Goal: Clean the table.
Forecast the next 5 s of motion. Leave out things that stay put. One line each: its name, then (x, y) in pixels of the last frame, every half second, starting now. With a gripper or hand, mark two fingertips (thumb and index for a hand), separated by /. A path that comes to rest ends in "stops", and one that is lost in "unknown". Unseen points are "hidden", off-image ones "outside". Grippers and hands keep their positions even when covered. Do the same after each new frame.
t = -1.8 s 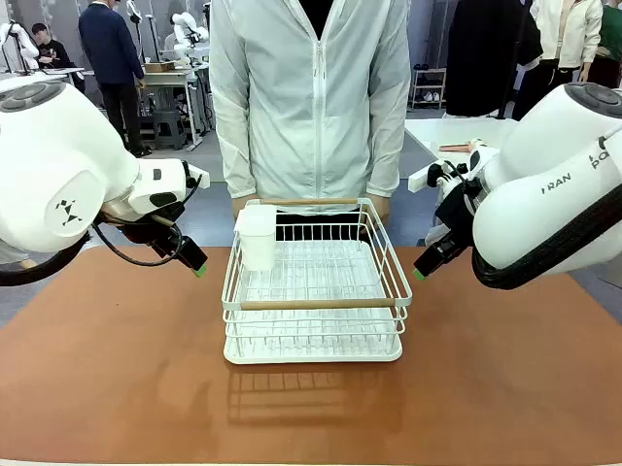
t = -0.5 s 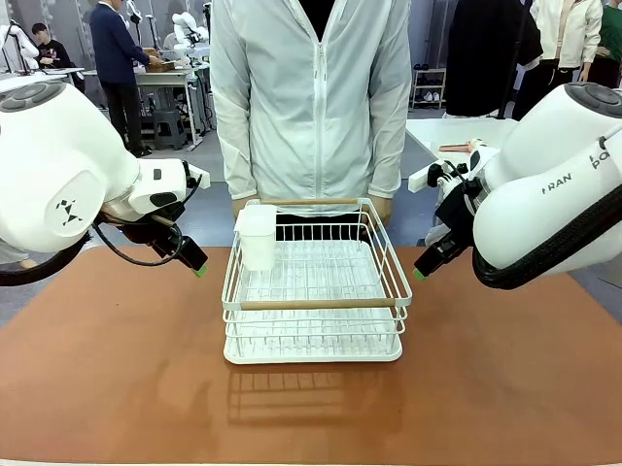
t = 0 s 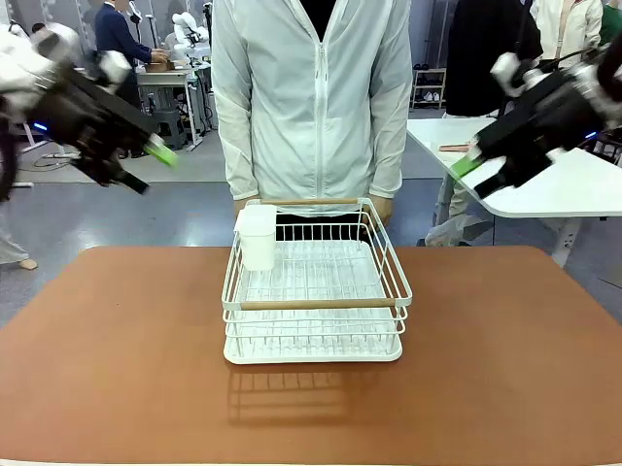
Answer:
pink lint roller: (466, 148) (466, 148) (466, 148) (466, 148) (466, 148) (466, 148) (466, 148) (469, 143) (450, 140) (381, 136) (266, 135)
hand on the left: (254, 222)/(247, 231) (254, 222)/(247, 231) (254, 222)/(247, 231) (254, 222)/(247, 231) (254, 223)/(247, 232) (262, 233)/(255, 242) (326, 222)/(316, 231) (372, 211)/(363, 219) (406, 152)/(402, 162) (375, 123)/(374, 134) (259, 135)/(263, 143)
hand on the right: (369, 223)/(366, 234) (369, 223)/(366, 234) (368, 223)/(365, 234) (368, 223)/(365, 234) (366, 220)/(364, 231) (372, 198)/(377, 206) (423, 163)/(429, 166) (461, 139)/(460, 142) (447, 131)/(447, 139) (383, 117)/(382, 130) (361, 173)/(365, 183)
robot's left gripper: (174, 168)/(149, 192) (30, 100)/(41, 164) outside outside stops
robot's right gripper: (474, 195)/(454, 174) (559, 172)/(568, 117) outside outside stops

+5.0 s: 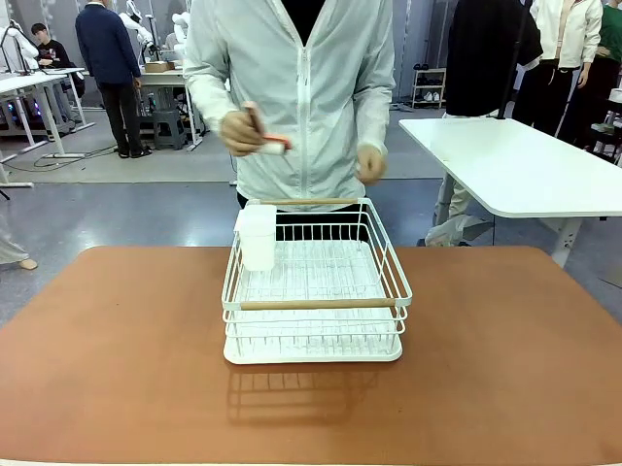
pink lint roller: (266, 135) (167, 151) (155, 158) (144, 164) (141, 174) (139, 174) (132, 173) (132, 172) (132, 171) (133, 174) (129, 180)
hand on the left: (259, 135)/(263, 143) (167, 143)/(174, 160) (153, 148)/(161, 166) (140, 153)/(149, 172) (136, 161)/(146, 182) (134, 161)/(144, 182) (128, 161)/(139, 181) (128, 159)/(139, 180) (128, 159)/(139, 179) (128, 162)/(139, 182) (125, 169)/(136, 187)
hand on the right: (361, 173)/(365, 183) (413, 223)/(417, 232) (402, 227)/(406, 235) (391, 230)/(395, 239) (366, 231)/(364, 241) (380, 234)/(383, 243) stops
robot's left gripper: outside outside outside outside outside outside outside outside (40, 125)/(17, 184) (79, 134)/(55, 189) (104, 134)/(81, 185)

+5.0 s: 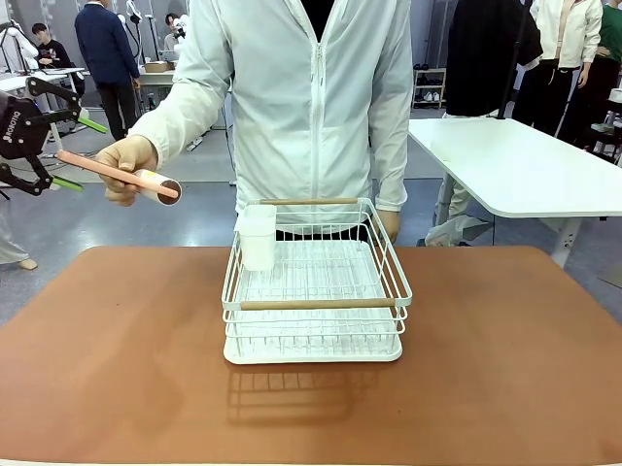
white wire dish rack: (314, 286) (314, 286) (314, 286) (314, 286) (314, 286) (314, 286) (314, 286) (314, 286) (314, 281) (330, 249) (356, 190)
hand on the left: (125, 169)/(136, 187) (121, 171)/(133, 190) (121, 171)/(132, 190) (119, 173)/(130, 198) (118, 174)/(128, 206) (140, 188)/(144, 217) (221, 225)/(213, 233) (232, 229)/(231, 237) (236, 231)/(230, 251) (248, 216)/(240, 241) (266, 176)/(260, 197)
hand on the right: (384, 234)/(387, 244) (386, 234)/(390, 244) (384, 233)/(388, 243) (384, 233)/(388, 243) (384, 233)/(388, 243) (384, 233)/(387, 243) (381, 235)/(384, 245) (380, 232)/(383, 243) (369, 233)/(383, 251) (373, 215)/(393, 238) (395, 173)/(409, 195)
robot's left gripper: (104, 134)/(81, 185) (107, 140)/(85, 190) (109, 147)/(90, 189) (110, 160)/(101, 180) (108, 168)/(107, 172) stops

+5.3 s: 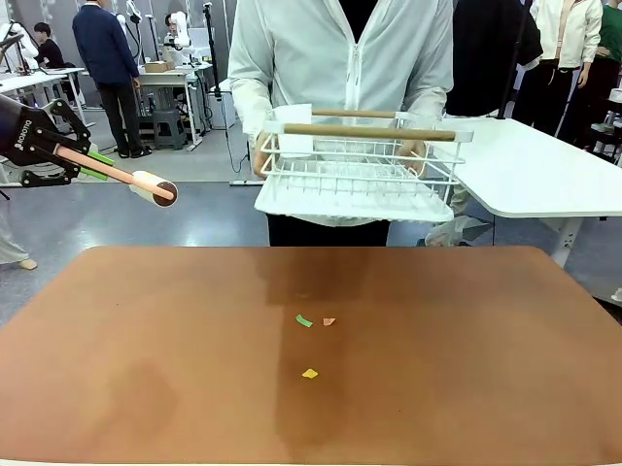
pink lint roller: (127, 180) (127, 180) (126, 183) (119, 200) (108, 228) (112, 240) (118, 242) (134, 258) (173, 286) (202, 301) (218, 308)
white wire dish rack: (359, 166) (397, 152) (321, 139) (279, 127) (299, 137) (311, 139) stops
hand on the left: (271, 155)/(266, 178) (316, 135)/(309, 170) (260, 128)/(255, 157) (230, 121)/(228, 144) (246, 125)/(243, 149) (254, 127)/(252, 150) (258, 124)/(256, 150) stops
hand on the right: (401, 154)/(411, 177) (403, 140)/(409, 161) (348, 130)/(357, 149) (330, 120)/(334, 145) (343, 127)/(348, 148) (350, 131)/(361, 152) stops
robot's left gripper: (110, 165)/(106, 175) (110, 165)/(106, 175) (110, 165)/(106, 175) (105, 183)/(99, 191) (92, 202)/(84, 206) (104, 218)/(95, 218) (107, 218)/(98, 219) (126, 242)/(117, 244) (159, 262)/(152, 266) (189, 285)/(183, 290) (205, 290)/(199, 295)

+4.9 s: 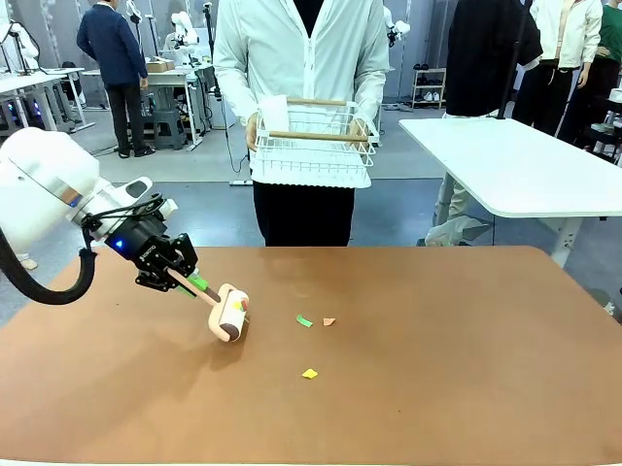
pink lint roller: (217, 307) (225, 314) (225, 314) (237, 314) (282, 316) (335, 318) (350, 318) (355, 302) (343, 266) (259, 268) (183, 282)
green paper scrap: (304, 320) (304, 320) (304, 320) (304, 320) (327, 315) (355, 308) (356, 312) hidden hidden hidden hidden
orange paper scrap: (328, 321) (328, 321) (328, 321) (328, 321) hidden hidden (367, 317) (372, 302) (362, 268) (278, 271) (204, 286)
robot's left gripper: (203, 289)/(197, 294) (212, 298)/(206, 303) (211, 297)/(206, 302) (220, 298)/(214, 303) (265, 301)/(259, 307) (322, 304)/(316, 309) (336, 303)/(330, 309) (341, 286)/(334, 291) (328, 248)/(321, 254) (247, 245)/(239, 250) (171, 261)/(162, 267)

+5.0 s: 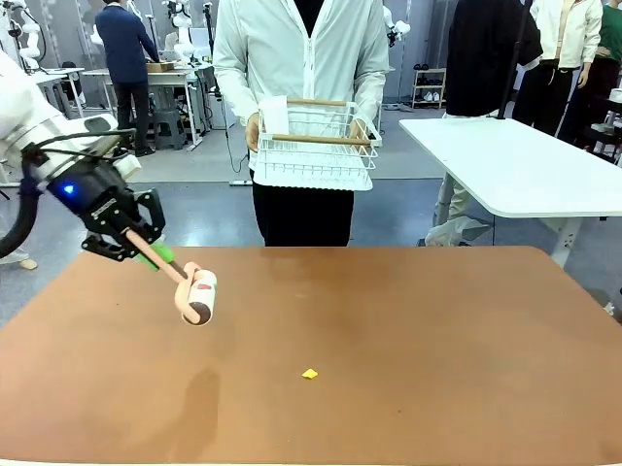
pink lint roller: (183, 282) (175, 303) (199, 320) (231, 336) (262, 352) (277, 358) (280, 357) (281, 357) (293, 356) (316, 356) (331, 355)
orange paper scrap: (204, 286) (196, 306) hidden hidden hidden hidden (304, 357) (304, 357) hidden hidden hidden
yellow paper scrap: (310, 374) (310, 374) (310, 374) (310, 374) (310, 374) (310, 374) (310, 374) (310, 374) hidden hidden (338, 354)
robot's left gripper: (171, 261)/(162, 267) (159, 283)/(151, 289) (176, 314)/(168, 319) (200, 331)/(192, 335) (242, 337)/(235, 342) (262, 340)/(255, 346) (262, 340)/(255, 346) (262, 340)/(255, 346) (269, 337)/(262, 342) (312, 338)/(304, 343) (316, 331)/(307, 336)

